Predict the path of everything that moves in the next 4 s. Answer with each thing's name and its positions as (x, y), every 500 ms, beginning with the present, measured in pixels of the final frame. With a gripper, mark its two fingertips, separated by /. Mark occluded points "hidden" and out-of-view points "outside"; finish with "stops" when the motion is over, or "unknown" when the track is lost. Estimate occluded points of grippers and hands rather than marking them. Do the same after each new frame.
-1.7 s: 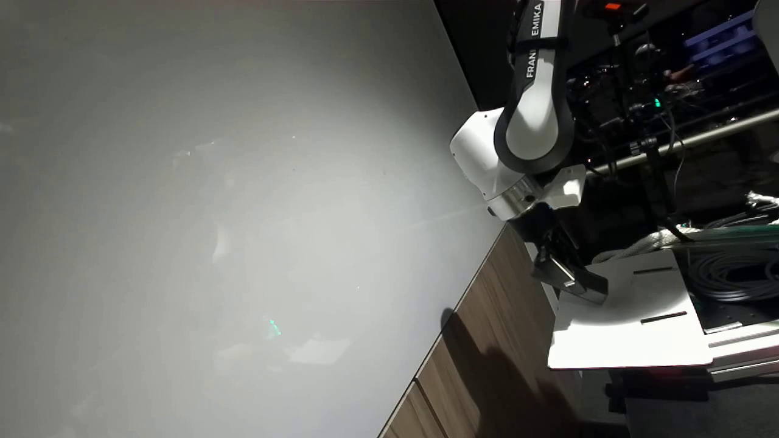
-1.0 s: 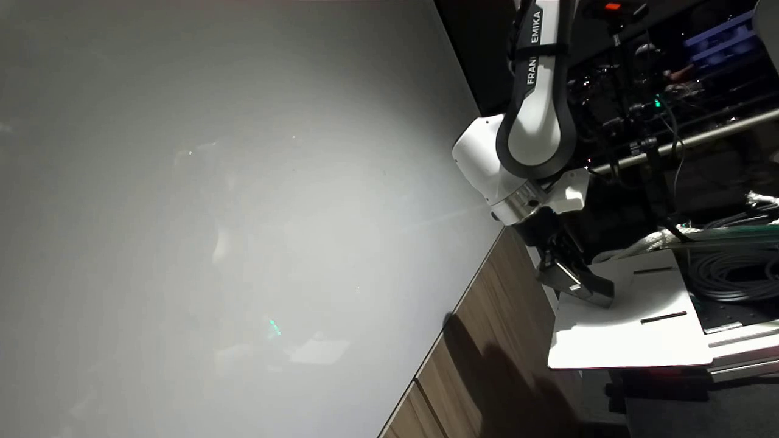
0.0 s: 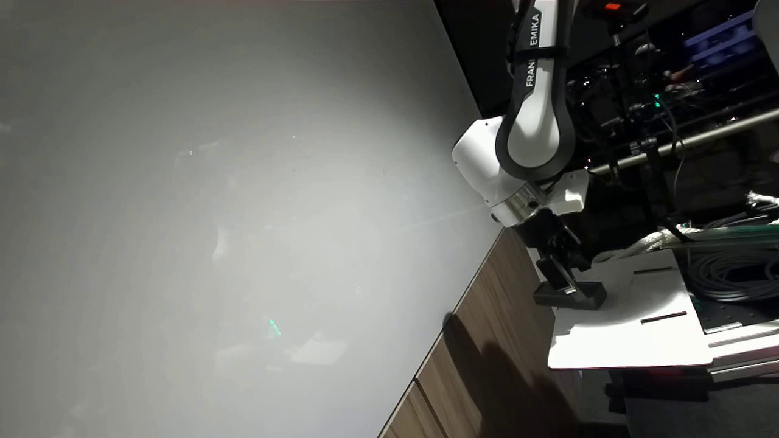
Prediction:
gripper: (585, 271)/(584, 299) (583, 271)/(581, 299) (573, 274)/(572, 302) (576, 274)/(577, 302) (576, 273)/(578, 302) (580, 272)/(582, 301) (586, 271)/(589, 299) (580, 268)/(582, 296) (553, 241)/(553, 266)

